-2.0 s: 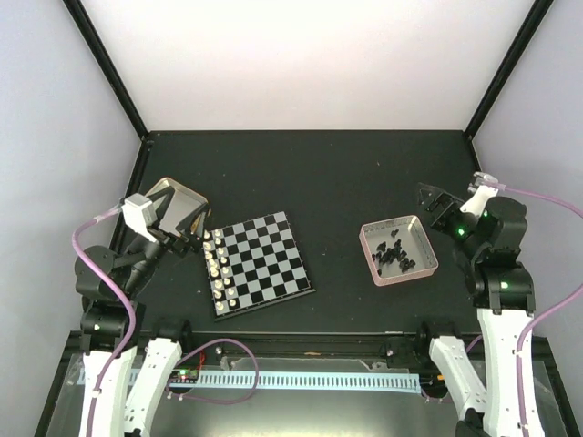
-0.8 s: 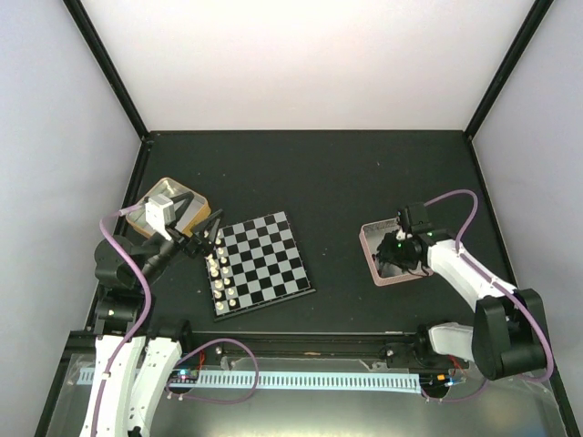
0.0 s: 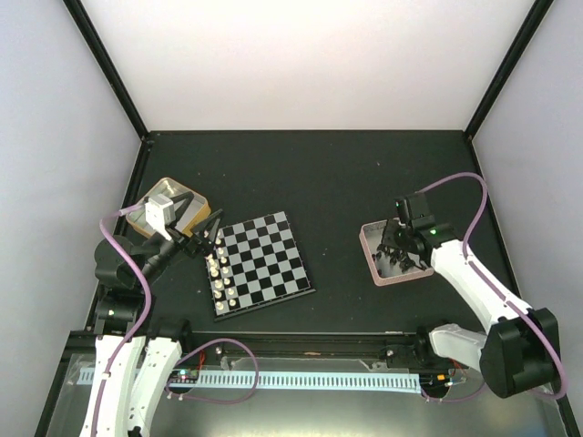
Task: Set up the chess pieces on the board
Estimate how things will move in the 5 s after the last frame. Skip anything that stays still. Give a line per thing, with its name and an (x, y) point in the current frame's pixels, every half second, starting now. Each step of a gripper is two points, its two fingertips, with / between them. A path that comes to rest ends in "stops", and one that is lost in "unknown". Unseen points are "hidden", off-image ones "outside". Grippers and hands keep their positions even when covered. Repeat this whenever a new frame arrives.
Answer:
tall black chess piece: (382, 249) (332, 251) hidden hidden hidden hidden hidden hidden (291, 253) hidden hidden
left gripper: (192, 193)/(222, 211) (192, 193)/(222, 210) (191, 193)/(221, 209) (190, 194)/(221, 209) (190, 194)/(221, 209) (190, 195)/(221, 210) (189, 197)/(220, 211) (187, 208)/(217, 216) (185, 218)/(215, 220) stops
right gripper: (383, 250)/(380, 245) (334, 253)/(331, 248) (299, 257)/(297, 252) (288, 259)/(286, 253) (288, 258)/(285, 252) (288, 258)/(285, 252) (288, 256)/(285, 250) (296, 250)/(294, 242) (300, 248)/(298, 239) (293, 255)/(290, 247) (291, 254)/(289, 248)

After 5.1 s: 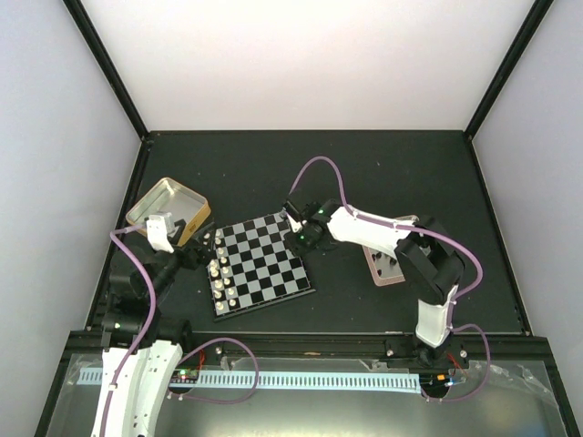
tall black chess piece: (380, 256) (380, 256) (380, 256) (380, 256) (380, 256) (380, 256) (380, 256) (380, 256) (380, 256) (373, 246) (338, 235)
right gripper: (291, 253)/(289, 248) (291, 251)/(288, 246) (291, 251)/(288, 246) (291, 253)/(288, 247) (291, 255)/(288, 249) (315, 252)/(312, 245) (368, 244)/(366, 237) (381, 256)/(378, 249) (382, 257)/(379, 252) (376, 247)/(374, 242) (341, 237)/(339, 232)

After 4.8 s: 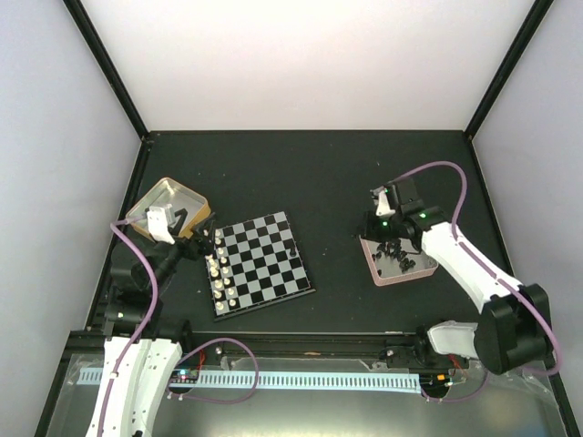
tall black chess piece: (357, 236) (309, 235) (302, 257) (297, 261) stops
right gripper: (361, 238)/(359, 233) (313, 235)/(311, 229) (304, 258)/(302, 254) (297, 261)/(294, 256) (296, 263)/(294, 257) (296, 261)/(293, 254) (366, 237)/(363, 229) (387, 246)/(383, 242) (390, 254)/(386, 250) (383, 239)/(380, 234) (315, 216)/(313, 212)

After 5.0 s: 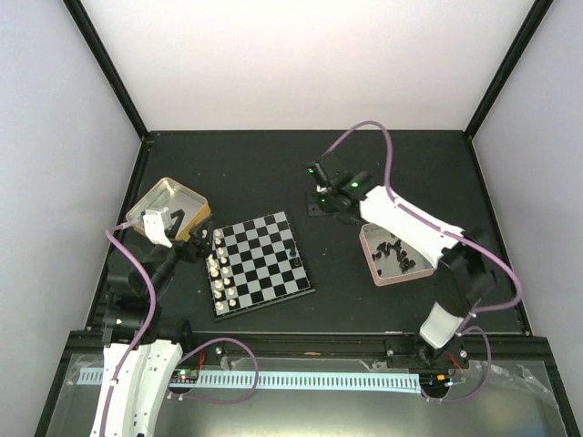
right gripper: (311, 215)/(308, 210) (284, 230)/(282, 226) (284, 233)/(281, 228) (285, 229)/(282, 223) (285, 222)/(282, 215) (344, 227)/(340, 221) (396, 236)/(391, 230) (393, 240)/(389, 234) (393, 241)/(388, 236) (394, 245)/(390, 240) (395, 249)/(392, 244)

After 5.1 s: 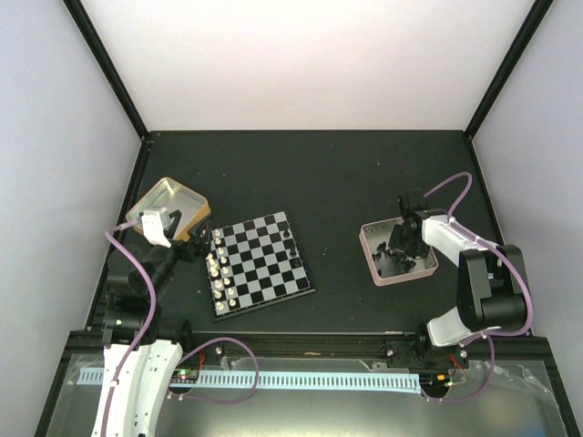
right gripper: (395, 249)/(392, 245) (380, 236)/(378, 232) (313, 234)/(310, 229) (269, 240)/(266, 235) (266, 249)/(262, 245) (264, 243)/(261, 238) (266, 234)/(263, 229) (268, 225)/(265, 220) (270, 219)/(266, 214) (272, 213)/(267, 208) (351, 206)/(346, 201)

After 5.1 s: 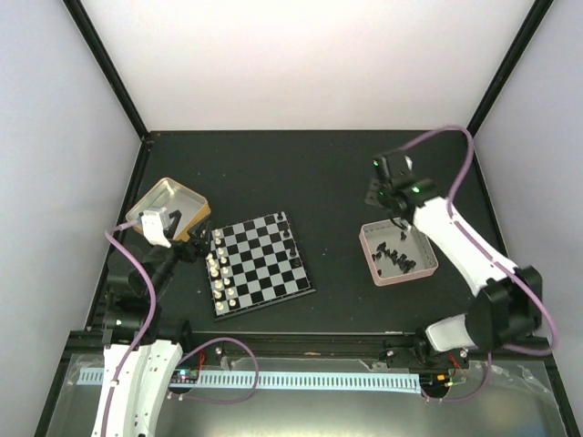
right gripper: (372, 205)/(367, 199) (376, 219)/(371, 214) (379, 234)/(375, 229) (376, 243)/(372, 239) (341, 232)/(339, 228) (304, 232)/(301, 227) (267, 231)/(263, 227) (258, 231)/(255, 226) (257, 229)/(254, 224) (258, 230)/(254, 225) (260, 233)/(256, 229)

